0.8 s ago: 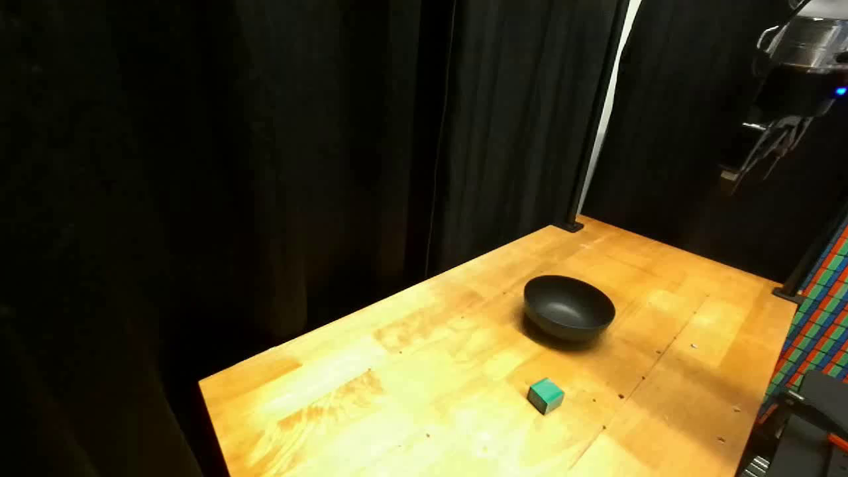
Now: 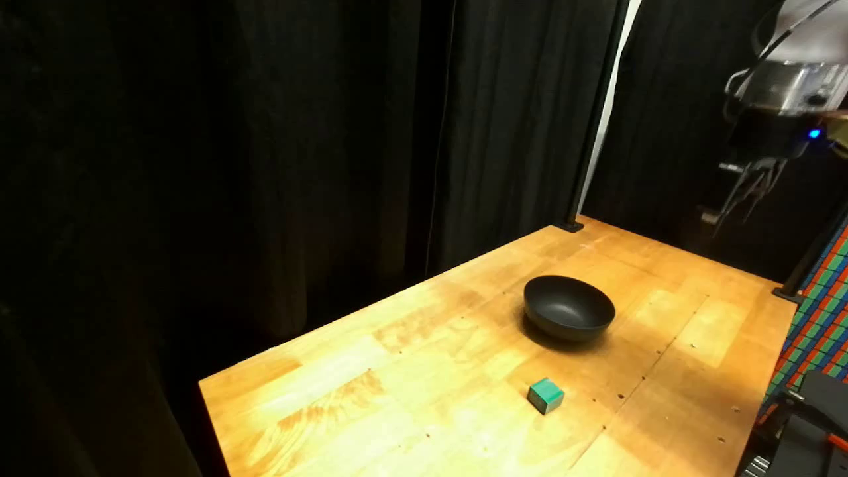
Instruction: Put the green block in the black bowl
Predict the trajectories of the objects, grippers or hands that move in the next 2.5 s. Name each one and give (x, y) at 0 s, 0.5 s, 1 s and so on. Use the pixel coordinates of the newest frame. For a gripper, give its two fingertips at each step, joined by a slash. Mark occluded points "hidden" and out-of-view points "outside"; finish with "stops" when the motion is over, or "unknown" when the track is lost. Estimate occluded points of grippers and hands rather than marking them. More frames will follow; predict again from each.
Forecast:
green block: (546, 396) (546, 396) (546, 396) (546, 395) (549, 378) (552, 360)
gripper: (733, 222)/(705, 238) (659, 320)/(629, 341) (604, 378)/(572, 405) (573, 390)/(542, 417) (549, 399)/(527, 417) (559, 360)/(543, 373)

